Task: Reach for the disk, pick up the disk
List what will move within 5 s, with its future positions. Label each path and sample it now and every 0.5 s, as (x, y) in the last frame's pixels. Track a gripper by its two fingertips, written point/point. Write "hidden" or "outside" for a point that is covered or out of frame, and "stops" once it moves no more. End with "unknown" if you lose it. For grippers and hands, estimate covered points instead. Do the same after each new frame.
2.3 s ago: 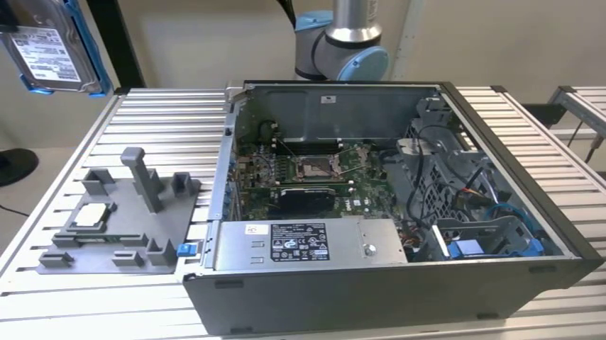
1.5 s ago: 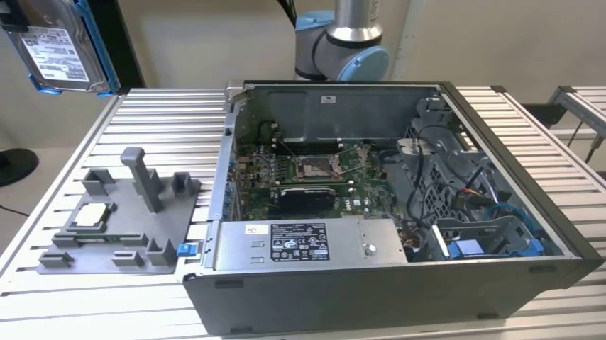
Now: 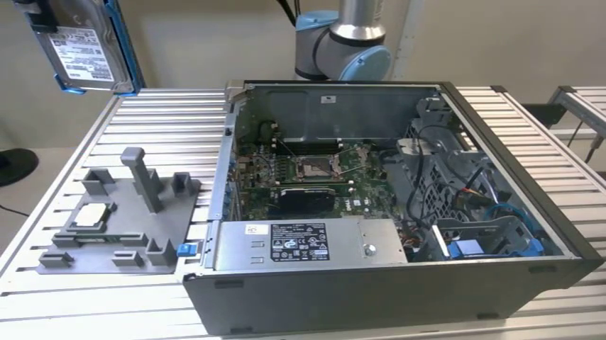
hard disk in blue caddy: (80, 42) (89, 42) (97, 42) (103, 42) (110, 42) (116, 42) (122, 42) (128, 42) (134, 42) (140, 42) (146, 42)
robot gripper: (46, 31)/(57, 26) (55, 31)/(65, 26) (63, 31)/(74, 26) (72, 31)/(81, 26) (79, 31)/(89, 26) (86, 31)/(96, 26) (93, 31)/(102, 26) (99, 31)/(108, 26) (105, 31)/(114, 26) (112, 31)/(120, 26) (118, 31)/(126, 26)

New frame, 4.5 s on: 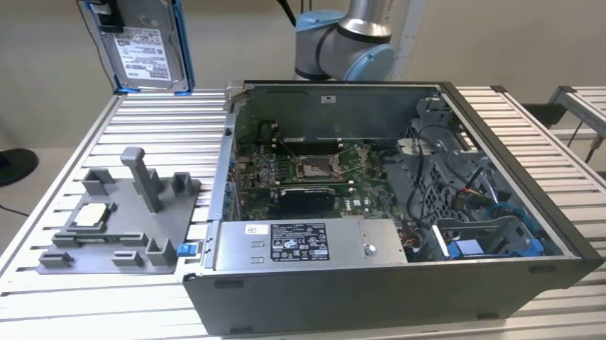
hard disk in blue caddy: (140, 42) (146, 42) (151, 42) (157, 42) (166, 43) (177, 43) (187, 43) (197, 44) (205, 44) (214, 44) (222, 45)
robot gripper: (112, 31)/(120, 26) (118, 31)/(126, 26) (124, 31)/(132, 26) (130, 31)/(138, 26) (140, 31)/(147, 27) (151, 32)/(158, 27) (162, 32)/(168, 27) (172, 32)/(178, 28) (181, 33)/(186, 28) (190, 34)/(195, 29) (198, 35)/(203, 30)

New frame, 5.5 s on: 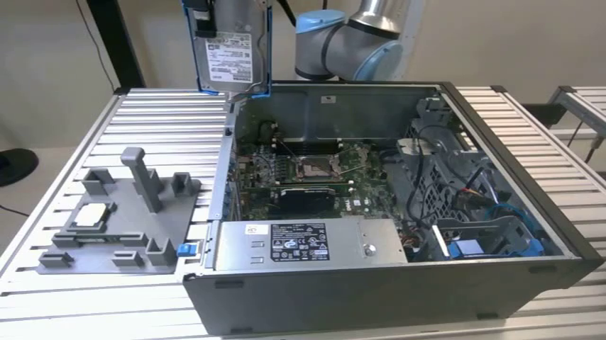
hard disk in blue caddy: (230, 45) (231, 45) (233, 45) (241, 45) (249, 45) (260, 45) (269, 45) (277, 45) (284, 45) (292, 45) (300, 45)
robot gripper: (206, 36)/(211, 31) (207, 36)/(212, 31) (210, 36)/(214, 31) (218, 36)/(222, 31) (227, 36)/(230, 31) (237, 36)/(240, 31) (246, 36)/(249, 31) (254, 36)/(256, 31) (262, 36)/(264, 31) (269, 36)/(271, 31) (277, 36)/(279, 31)

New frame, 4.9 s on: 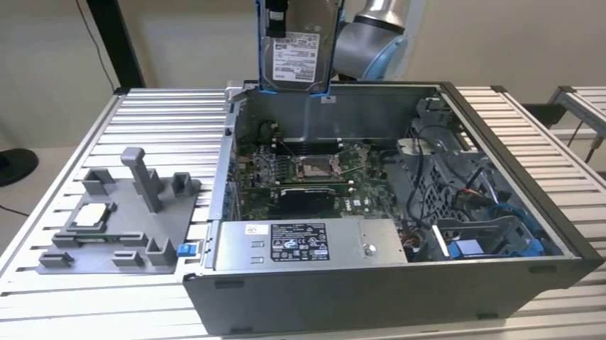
hard disk in blue caddy: (298, 45) (307, 45) (315, 45) (321, 45) (328, 45) (334, 45) (341, 45) (347, 45) (355, 45) (364, 45) (374, 45)
robot gripper: (276, 36)/(277, 31) (285, 36)/(286, 31) (293, 36)/(294, 31) (300, 36)/(301, 31) (307, 36)/(308, 31) (313, 36)/(313, 31) (320, 36)/(320, 31) (327, 36)/(327, 31) (334, 36)/(334, 31) (345, 36)/(344, 31) (355, 36)/(354, 31)

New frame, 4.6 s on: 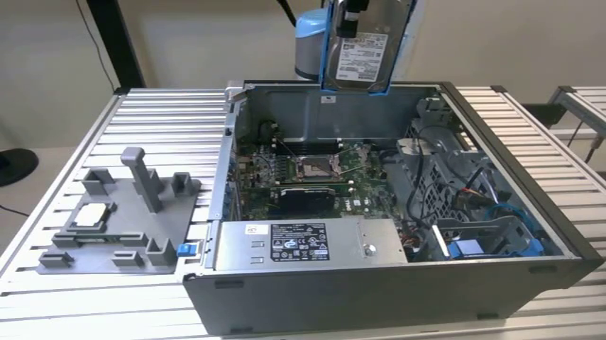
hard disk in blue caddy: (365, 45) (376, 45) (387, 45) (397, 45) (406, 45) (413, 45) (421, 45) (429, 45) (434, 46) stops
robot gripper: (347, 36)/(346, 31) (358, 36)/(356, 31) (369, 36)/(367, 32) (380, 37)/(377, 32) (389, 37)/(386, 32) (396, 37)/(393, 32) (404, 37)/(401, 32) (413, 37)/(409, 32) (418, 37)/(414, 32) stops

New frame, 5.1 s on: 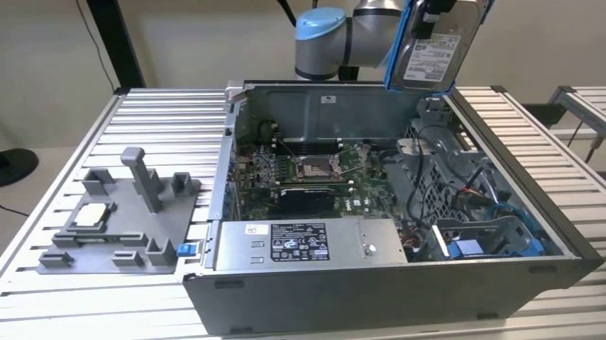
hard disk in blue caddy: (437, 46) (437, 47) (438, 48) (439, 48) (440, 49) (441, 50) (442, 51) (444, 52) (445, 53) stops
robot gripper: (420, 37)/(417, 32) (422, 38)/(418, 33) (423, 39)/(419, 34) (424, 40)/(420, 35) (425, 41)/(420, 36) (426, 41)/(421, 37) (427, 43)/(422, 38) (428, 44)/(423, 39) (429, 46)/(425, 41) stops

